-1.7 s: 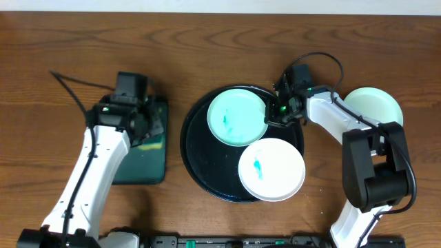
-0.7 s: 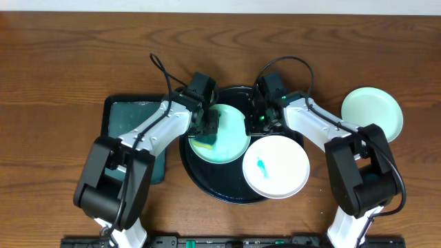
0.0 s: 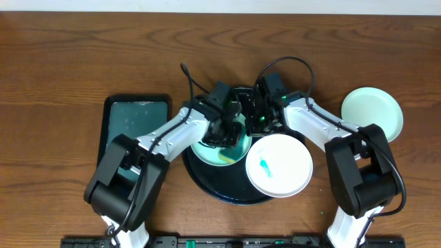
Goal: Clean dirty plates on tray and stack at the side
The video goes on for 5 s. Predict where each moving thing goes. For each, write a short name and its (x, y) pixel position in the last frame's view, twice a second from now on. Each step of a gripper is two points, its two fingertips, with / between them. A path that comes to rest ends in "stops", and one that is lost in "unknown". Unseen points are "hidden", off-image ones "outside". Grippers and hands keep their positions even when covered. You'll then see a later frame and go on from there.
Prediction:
green and yellow sponge: (233, 148) (209, 140) (215, 144) (213, 148) (183, 142) (163, 140) (152, 141) (142, 142) stops
mint green plate: (221, 137) (216, 135) (217, 139) (219, 141) (218, 137) (218, 136) (217, 136) (217, 136) (219, 132) (225, 117) (242, 103)
white plate: (279, 165) (277, 164) (282, 159) (285, 158) (281, 162) stops
robot's left gripper: (232, 142)/(233, 142) (192, 125)/(193, 125) (216, 145)/(218, 145) (226, 137)/(228, 137) (192, 124)/(193, 123) (136, 129)/(138, 129) (137, 138)/(138, 137) (126, 137)/(148, 129) (109, 135)/(137, 124) stops
robot's right gripper: (247, 131)/(247, 131) (244, 132)/(244, 132) (245, 133)/(245, 133) (246, 134)/(246, 134) (246, 134)/(246, 134) (245, 134)/(245, 134) (245, 134)/(245, 134) (245, 134)/(245, 134) (244, 132)/(244, 132) (251, 114)/(251, 114) (277, 95)/(277, 95)

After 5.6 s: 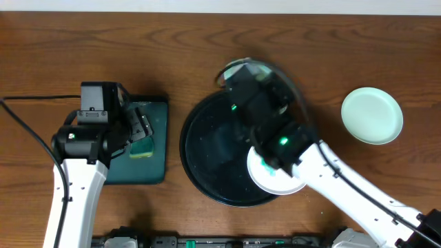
mint green plate: (254, 79) (259, 81) (261, 83) (254, 86) (245, 95) (278, 97) (356, 97) (380, 118) (372, 115) stops
robot's right gripper: (274, 73)/(274, 73) (267, 71)/(267, 71) (268, 72)/(268, 72) (268, 73)/(268, 73) (249, 99)/(249, 99) (304, 89)/(304, 89) (396, 122)/(396, 122) (396, 128)/(400, 135) (360, 105)/(365, 110) (312, 138)/(323, 143) (304, 163)/(315, 169)

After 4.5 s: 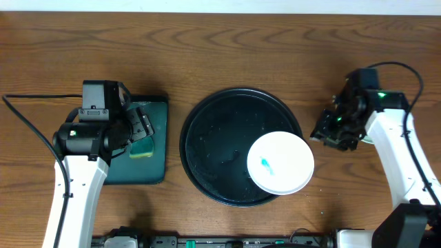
green and yellow sponge: (141, 142) (141, 142) (141, 142) (141, 142) (141, 142) (140, 143) (142, 142) (142, 141) (142, 142) (139, 135) (130, 115)
white plate: (280, 163) (280, 163) (277, 148) (253, 137) (247, 136) stops
robot's left gripper: (116, 134)/(144, 123) (119, 136)/(146, 125) (119, 136)/(147, 125) (114, 136)/(140, 126) (123, 136)/(144, 129) (135, 136)/(139, 135) (129, 139)/(147, 134) (126, 129)/(141, 124) (128, 140)/(141, 134) (138, 136)/(140, 136) (127, 116)/(128, 115)
robot's right gripper: (312, 138)/(323, 143) (304, 163)/(315, 169) (304, 160)/(304, 160) (278, 139)/(278, 139) (274, 140)/(274, 140) stops

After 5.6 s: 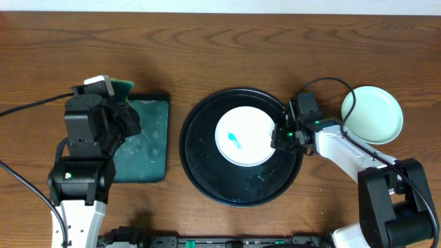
green and yellow sponge: (120, 92) (139, 104) (170, 127) (191, 141) (209, 153) (229, 158) (224, 149) (202, 146) (224, 159) (236, 159) (192, 144)
white plate: (246, 136) (246, 136) (246, 136) (234, 143) (225, 148) (226, 149) (224, 147) (219, 149) (222, 153) stops
robot's left gripper: (120, 105)/(121, 105) (120, 106)/(121, 105) (165, 125)/(167, 125) (215, 136)/(216, 136) (207, 147)/(208, 147) (240, 158)/(241, 158) (225, 143)/(226, 143) (190, 140)/(192, 140) (221, 157)/(222, 157) (240, 160)/(242, 160) (197, 133)/(198, 133)
robot's right gripper: (273, 142)/(273, 142) (273, 142)/(273, 142) (273, 142)/(273, 142) (258, 145)/(258, 145) (253, 147)/(253, 147) stops

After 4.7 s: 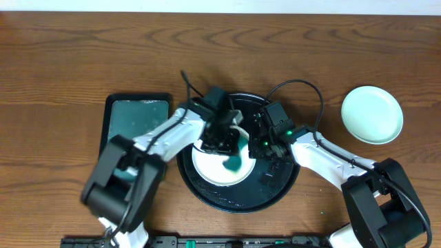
green and yellow sponge: (235, 155) (164, 137) (138, 139) (140, 143) (138, 140) stops
white plate: (224, 155) (224, 154) (224, 154) (224, 154) (223, 152) (223, 139) (227, 129) (248, 131) (267, 120) (276, 109) (269, 110)
robot's left gripper: (233, 152)/(234, 152) (158, 130)/(160, 130) (132, 134)/(134, 133) (128, 145)/(146, 139) (128, 123)/(156, 117) (132, 124)/(162, 118) stops
robot's right gripper: (251, 149)/(251, 149) (251, 149)/(251, 149) (251, 149)/(251, 149) (251, 149)/(251, 149) (251, 154)/(251, 154) (247, 149)/(247, 149) (259, 128)/(259, 128) (281, 119)/(281, 119) (288, 109)/(288, 109) (279, 100)/(279, 100) (272, 102)/(272, 102)

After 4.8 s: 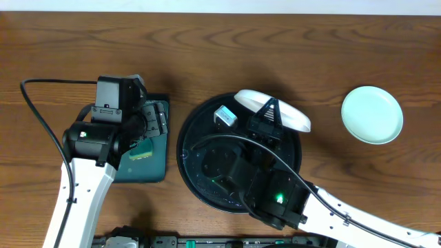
white plate: (273, 110) (263, 111) (253, 112) (235, 124) (236, 121) (338, 87) (362, 101) (378, 113) (372, 114) (372, 114) hidden
robot's left gripper: (133, 122)/(162, 116) (133, 122)/(162, 116) (133, 121)/(162, 116) (133, 122)/(162, 116) (133, 123)/(162, 118) (133, 124)/(162, 118) (133, 124)/(162, 119) (133, 124)/(162, 119) (133, 124)/(162, 119) (112, 113)/(145, 107) (70, 170)/(110, 162)
robot's right gripper: (274, 101)/(274, 101) (267, 104)/(267, 104) (262, 103)/(262, 103) (250, 114)/(250, 114) (271, 113)/(271, 113) (368, 108)/(368, 108) (407, 143)/(407, 143) (396, 132)/(397, 135) (379, 121)/(385, 128) (318, 85)/(347, 82) (300, 95)/(338, 83)

